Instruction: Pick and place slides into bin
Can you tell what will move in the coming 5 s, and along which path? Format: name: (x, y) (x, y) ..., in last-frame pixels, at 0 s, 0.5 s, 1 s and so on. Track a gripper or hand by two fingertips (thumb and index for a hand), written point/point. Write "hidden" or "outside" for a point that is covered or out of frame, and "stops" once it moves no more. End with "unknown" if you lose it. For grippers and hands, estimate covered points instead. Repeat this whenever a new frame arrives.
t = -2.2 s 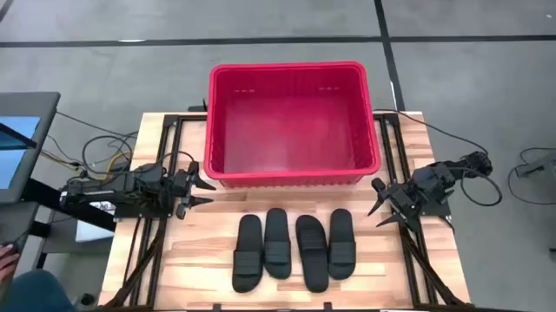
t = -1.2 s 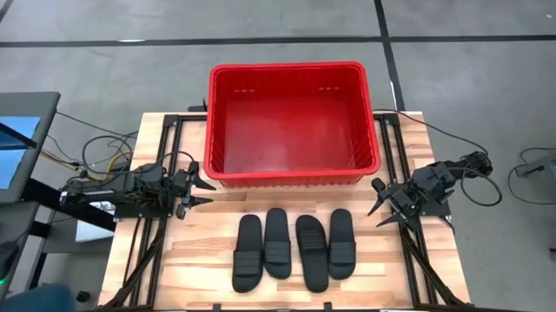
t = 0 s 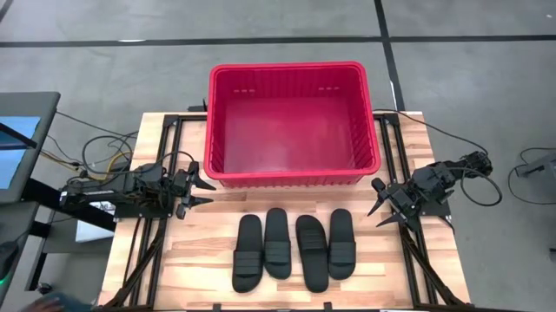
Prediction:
robot's left gripper: (217, 191)/(214, 201) (217, 191)/(214, 201) (217, 191)/(214, 201) (217, 191)/(214, 201) (217, 191)/(214, 201) (217, 191)/(214, 201) (217, 187)/(216, 197) (213, 199)/(207, 207) (197, 210)/(187, 220) (212, 217)/(206, 227) (227, 233)/(222, 243)

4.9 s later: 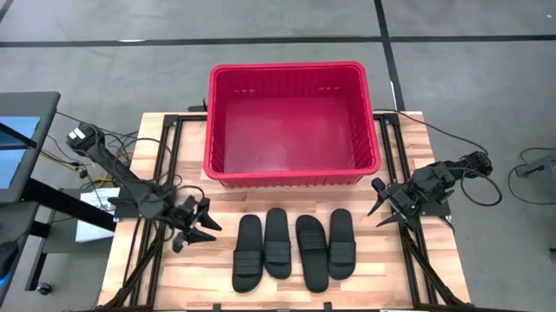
robot's left gripper: (223, 230)/(218, 239) (241, 242)/(237, 254) (247, 245)/(245, 257) (241, 239)/(240, 251) (241, 246)/(241, 257) (240, 248)/(240, 258) (242, 246)/(242, 257) (243, 252)/(243, 262) (245, 255)/(245, 266) (245, 262)/(244, 263) (243, 264)/(243, 264)

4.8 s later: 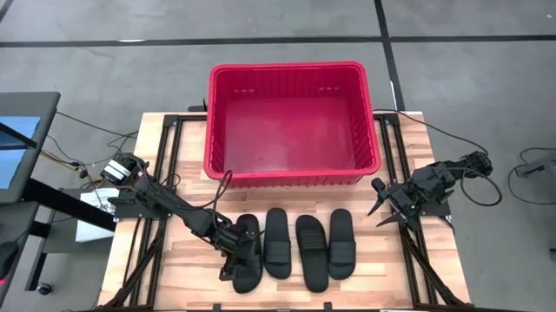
black slide sandal: (248, 253) (248, 254) (249, 252) (250, 246) (252, 225) (255, 193) (262, 145) (270, 105) (270, 111) (271, 116) (270, 122)
robot's left gripper: (244, 263)/(244, 263) (245, 267)/(245, 267) (246, 267)/(246, 267) (246, 264)/(246, 264) (248, 244)/(248, 244) (252, 211)/(252, 211) (259, 163)/(259, 163) (264, 119)/(264, 119) (261, 122)/(261, 122) (267, 136)/(267, 136) (268, 138)/(268, 138)

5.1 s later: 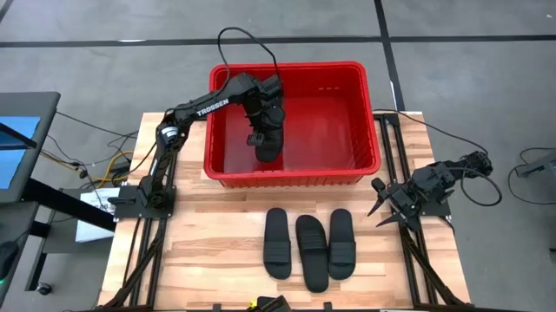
black slide sandal: (269, 124) (274, 127) (275, 130) (275, 134) (275, 138) stops
robot's left gripper: (267, 139)/(267, 139) (272, 142)/(272, 142) (274, 143)/(274, 143) (273, 150)/(273, 151) (274, 149)/(274, 150) (273, 142)/(272, 148) stops

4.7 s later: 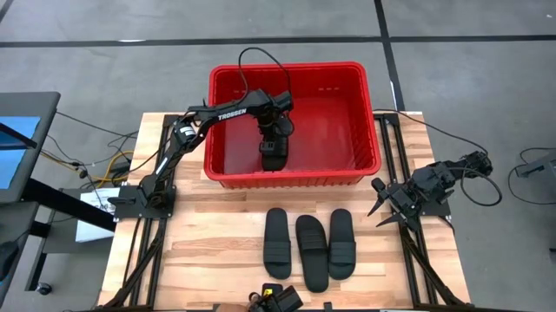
hand on the left: (255, 310)/(253, 300) (256, 309)/(253, 298) (256, 309)/(254, 296) (256, 309)/(253, 295) (256, 309)/(253, 295) (256, 309)/(253, 294) (256, 310)/(253, 289) (257, 310)/(254, 288) (260, 310)/(253, 293) (262, 310)/(253, 296) outside
robot's left gripper: (272, 138)/(271, 148) (272, 138)/(271, 148) (272, 130)/(271, 141) (269, 130)/(268, 141) (269, 130)/(268, 141) (269, 130)/(268, 142) (267, 126)/(266, 137) (269, 123)/(267, 135) (273, 114)/(271, 127) (272, 123)/(269, 136) (268, 120)/(267, 134)

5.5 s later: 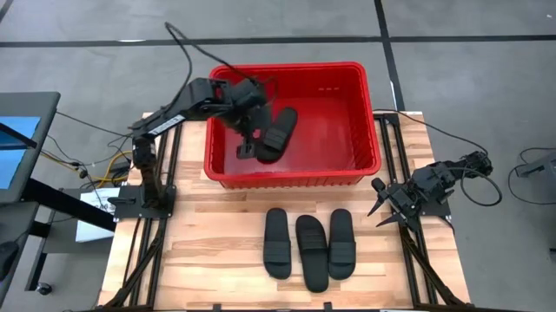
robot's left gripper: (264, 130)/(264, 146) (271, 161)/(269, 177) (269, 175)/(267, 190) (252, 191)/(250, 208) (253, 214)/(250, 230) (262, 230)/(256, 247) stops
robot's right gripper: (376, 226)/(368, 217) (376, 226)/(368, 217) (376, 226)/(368, 217) (376, 226)/(368, 217) (376, 226)/(368, 217) (376, 226)/(368, 217) (376, 226)/(368, 217) (376, 226)/(368, 217) (376, 226)/(368, 217) (375, 222)/(367, 212) (392, 214)/(383, 203)

